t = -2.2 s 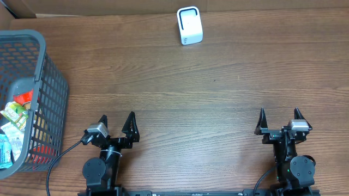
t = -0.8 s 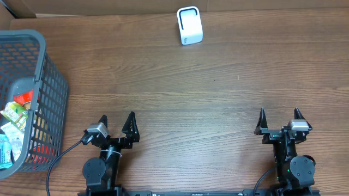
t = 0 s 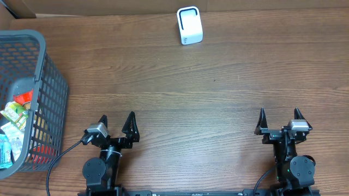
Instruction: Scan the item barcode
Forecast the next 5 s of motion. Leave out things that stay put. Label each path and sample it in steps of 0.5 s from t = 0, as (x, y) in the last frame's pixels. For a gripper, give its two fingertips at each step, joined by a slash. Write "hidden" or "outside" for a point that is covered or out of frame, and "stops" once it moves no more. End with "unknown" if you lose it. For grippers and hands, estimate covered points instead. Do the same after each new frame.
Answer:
left gripper: (104, 115)/(133, 112) (104, 115)/(133, 112) (104, 115)/(132, 112) (105, 114)/(133, 112) (108, 112)/(137, 113) (108, 111)/(139, 114) (101, 112)/(136, 117) (100, 112)/(135, 117) (99, 113)/(135, 119) (93, 103)/(132, 108) (67, 86)/(121, 88)

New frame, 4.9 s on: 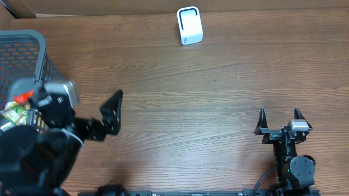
left gripper: (67, 87)/(121, 90) (67, 78)/(121, 79) (33, 73)/(81, 66) (0, 78)/(29, 65) (0, 87)/(4, 72) (0, 97)/(11, 85) (1, 107)/(18, 98) (5, 117)/(24, 109) (7, 116)/(24, 107) (3, 105)/(10, 95) (0, 96)/(3, 85)

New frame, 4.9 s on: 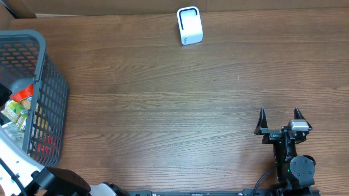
spaghetti pack with red ends: (34, 121) (34, 121) (34, 121) (34, 121) (33, 119) (14, 90) (15, 61) (81, 59) (124, 89) (143, 105) (145, 108)
left gripper: (0, 95)/(0, 85) (0, 98)/(14, 87) (8, 115)/(26, 106) (14, 122)/(32, 113) (18, 121)/(33, 114) (8, 100)/(23, 93) outside (68, 65)/(91, 62) (115, 93)/(130, 93) (124, 79)/(141, 79) (94, 71)/(111, 68)

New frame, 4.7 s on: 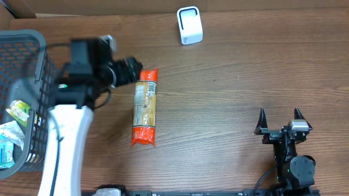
small green pouch: (25, 115) (25, 115) (25, 115) (25, 115) (25, 115) (25, 115) (25, 113) (40, 82) (55, 52) (139, 79) (172, 105)
left gripper: (117, 63)/(137, 61) (78, 76)/(94, 73) (39, 90)/(51, 84) (0, 103)/(8, 96) (5, 106)/(17, 98) (10, 109)/(26, 100) (15, 113)/(27, 108) (32, 88)/(47, 84) (48, 63)/(67, 60) (132, 83)/(145, 84) (165, 105)/(177, 106)

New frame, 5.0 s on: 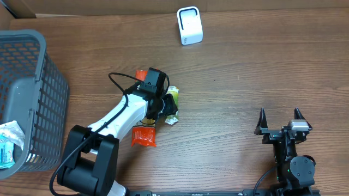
left gripper: (165, 105)/(177, 106) (111, 78)/(131, 79) (22, 93)/(49, 85) (0, 97)/(24, 86) (0, 106)/(15, 95) (0, 119)/(5, 109) (0, 125)/(12, 115) (1, 131)/(15, 121) (3, 136)/(18, 127) (2, 138)/(18, 130) (3, 139)/(18, 132)

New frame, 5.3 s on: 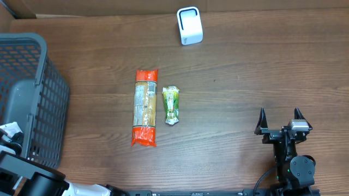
white tube with gold cap: (20, 143) (19, 143) (21, 140) (9, 130) (8, 109) (29, 78) (67, 70) (102, 74) (138, 67) (183, 70) (197, 90)
left gripper: (5, 140)/(20, 133) (5, 139)/(17, 133) (7, 134)/(19, 128) (0, 125)/(10, 119) (3, 105)/(11, 100) (18, 77)/(37, 72) (56, 68)/(79, 67) (92, 71)/(113, 73) (129, 67)/(148, 68) (176, 69)/(191, 71) (191, 87)/(205, 89)

